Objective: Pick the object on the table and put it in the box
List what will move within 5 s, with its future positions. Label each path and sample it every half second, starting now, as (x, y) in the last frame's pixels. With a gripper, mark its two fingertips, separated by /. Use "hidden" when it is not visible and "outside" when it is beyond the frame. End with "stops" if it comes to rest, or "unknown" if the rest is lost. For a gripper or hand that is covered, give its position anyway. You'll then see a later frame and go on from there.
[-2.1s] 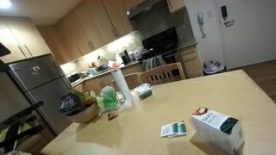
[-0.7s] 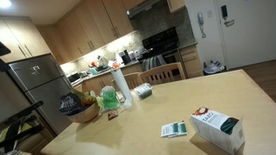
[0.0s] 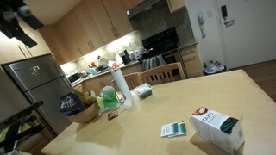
gripper: (41, 28)/(35, 45) (78, 36)/(61, 49) (91, 42)/(73, 52) (92, 42)/(77, 53) (116, 50)/(107, 55) (140, 62)/(127, 65) (156, 58)/(138, 68) (163, 50)/(146, 62) (163, 53)/(146, 65) (164, 68)/(147, 78) (164, 82)/(148, 90)

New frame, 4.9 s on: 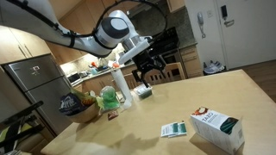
gripper: (165, 78)/(149, 87) (162, 94)/(146, 101) (164, 104)/(147, 110) (163, 107)/(146, 112) (168, 127)/(150, 128) (174, 129)/(155, 130) (175, 122)/(156, 124) (176, 123)/(158, 124) (182, 122)/(164, 124) (182, 119)/(164, 121) (175, 120)/(157, 121)

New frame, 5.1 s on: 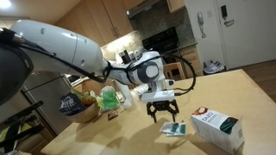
gripper: (174, 121)/(157, 122) (175, 126)/(158, 125) (176, 128)/(158, 126) (175, 127)/(157, 125) (172, 135)/(153, 131) (170, 139)/(151, 135) (173, 142)/(153, 137) (174, 142)/(155, 136) (175, 138)/(156, 132) (174, 133)/(156, 129) (174, 131)/(156, 128)

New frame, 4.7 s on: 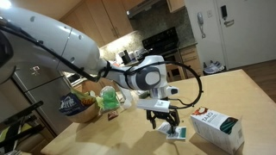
white and green tea packet: (167, 129) (167, 128) (164, 126) (161, 124) (166, 126) (171, 128) (174, 132) (177, 135) (180, 140) (184, 145) hidden
white and green tea packet: (176, 133) (177, 132) (173, 129) (170, 127) (174, 128) (177, 128) stops
gripper: (173, 132)/(156, 128) (174, 131)/(156, 127) (171, 129)/(161, 127) (167, 127)/(166, 127) (168, 126)/(168, 126) (176, 130)/(176, 130) (173, 135)/(173, 135) (173, 137)/(173, 137) (188, 143)/(188, 143) (188, 145)/(187, 145) outside

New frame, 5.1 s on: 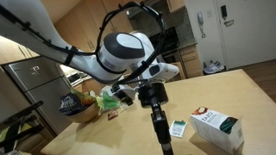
white and green tea packet: hidden hidden hidden hidden (204, 146) (197, 125) (224, 121) (263, 86) (248, 63) (235, 61) (232, 64)
gripper: outside outside outside outside (183, 137)/(183, 137) (180, 123)/(180, 123) (197, 126)/(197, 126) (260, 91)/(259, 91) (238, 67)/(238, 67) (224, 69)/(224, 69) (224, 71)/(224, 71)

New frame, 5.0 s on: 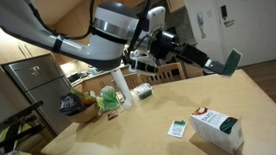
white and green tea packet: (232, 64) (213, 70) (207, 84) (214, 94) (227, 100) (225, 107) (229, 109) (236, 112) (242, 115) (234, 116) (231, 118)
gripper: (224, 71)/(224, 71) (209, 75)/(209, 75) (205, 88)/(205, 88) (212, 98)/(212, 98) (225, 105)/(225, 105) (224, 112)/(224, 112) (226, 114)/(226, 114) (235, 117)/(235, 117) (243, 123)/(242, 123) (231, 121)/(231, 121) (225, 121)/(225, 121)

